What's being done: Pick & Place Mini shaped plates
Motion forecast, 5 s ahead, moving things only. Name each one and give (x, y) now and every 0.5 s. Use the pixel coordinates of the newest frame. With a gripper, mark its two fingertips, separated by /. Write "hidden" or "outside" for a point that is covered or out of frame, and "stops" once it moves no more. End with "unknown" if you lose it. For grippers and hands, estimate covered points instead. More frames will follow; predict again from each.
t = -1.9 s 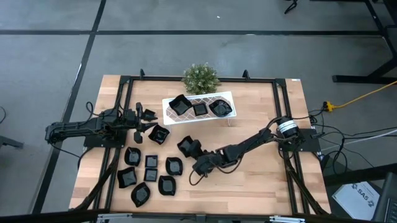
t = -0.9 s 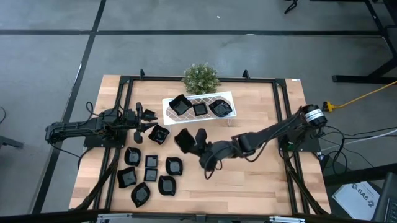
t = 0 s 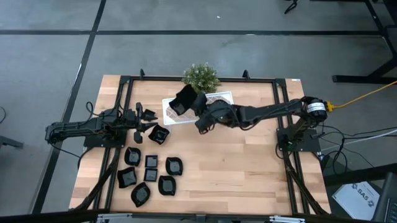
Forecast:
black wavy square plate: (187, 96) (185, 101) (184, 101) (181, 105) stops
robot's right gripper: (189, 105)/(189, 105) (189, 109)/(189, 109) (188, 110)/(187, 110) (187, 112)/(186, 109) (182, 117)/(181, 111) (184, 146)/(182, 141) (191, 176)/(189, 171) (192, 182)/(189, 176) (189, 175)/(187, 170) (186, 178)/(184, 172) (210, 176)/(209, 171)

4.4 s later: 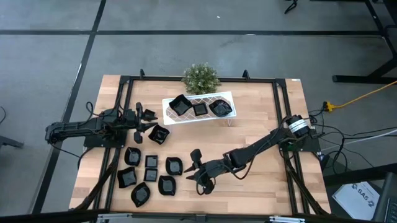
robot's right gripper: (186, 177)/(184, 172) (204, 178)/(202, 173) (229, 180)/(227, 174) (253, 172)/(249, 166) (271, 158)/(267, 152) (268, 153)/(265, 147) (264, 151)/(261, 145) (257, 146)/(255, 140) (251, 140)/(250, 135) stops

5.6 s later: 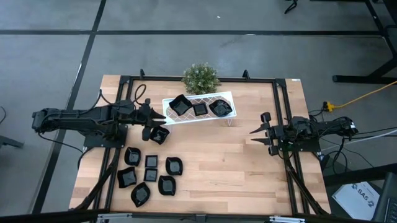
black wavy square plate: (159, 134) (159, 134) (159, 134) (159, 134) (159, 134) (159, 134) (159, 134) (159, 136) (164, 141) (170, 145) (174, 138)
robot's left gripper: (167, 118)/(167, 122) (167, 133)/(166, 137) (161, 145)/(160, 149) (158, 143)/(157, 147) (160, 143)/(159, 147) (159, 140)/(158, 144) (158, 138)/(157, 142) (157, 142)/(157, 143) (163, 149)/(163, 150) (167, 156)/(167, 156) (172, 157)/(172, 157)

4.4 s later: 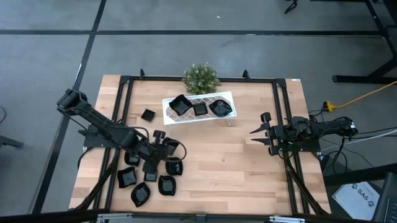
black wavy square plate: (169, 146) (173, 140) (177, 133) (181, 119) (183, 108) (181, 103) stops
robot's left gripper: (167, 154)/(167, 154) (171, 157)/(171, 157) (174, 144)/(174, 144) (179, 125)/(179, 125) (179, 113)/(179, 113) (176, 110)/(176, 110) (175, 107)/(175, 108) (176, 106)/(175, 109) (170, 120)/(169, 123) (148, 126)/(148, 129) (148, 130)/(149, 132)

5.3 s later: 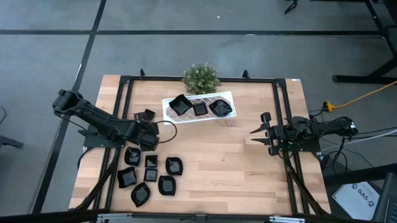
small black square plate: (148, 115) (148, 115) (148, 115) (148, 115) (148, 115) (148, 115) (148, 115) (148, 115) (148, 113) (146, 107) (143, 93)
robot's left gripper: (151, 128)/(151, 130) (149, 115)/(150, 117) (141, 109)/(142, 109) (142, 105)/(143, 106) (141, 108)/(144, 110) (144, 110)/(147, 112) (143, 111)/(146, 113) (143, 113)/(146, 114) (145, 113)/(145, 114) (144, 105)/(144, 105) (139, 91)/(139, 91)

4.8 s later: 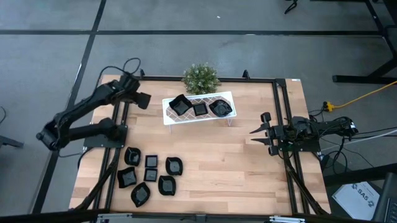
small black square plate: (144, 99) (143, 84) (151, 78) (165, 83) (184, 94) (195, 103) (205, 113) (200, 108) stops
robot's left gripper: (140, 97)/(140, 97) (139, 83)/(139, 83) (146, 76)/(147, 76) (159, 80)/(159, 80) (180, 90)/(180, 90) (198, 104)/(198, 104) (202, 109)/(202, 109) (198, 102)/(198, 102) (197, 100)/(197, 100) stops

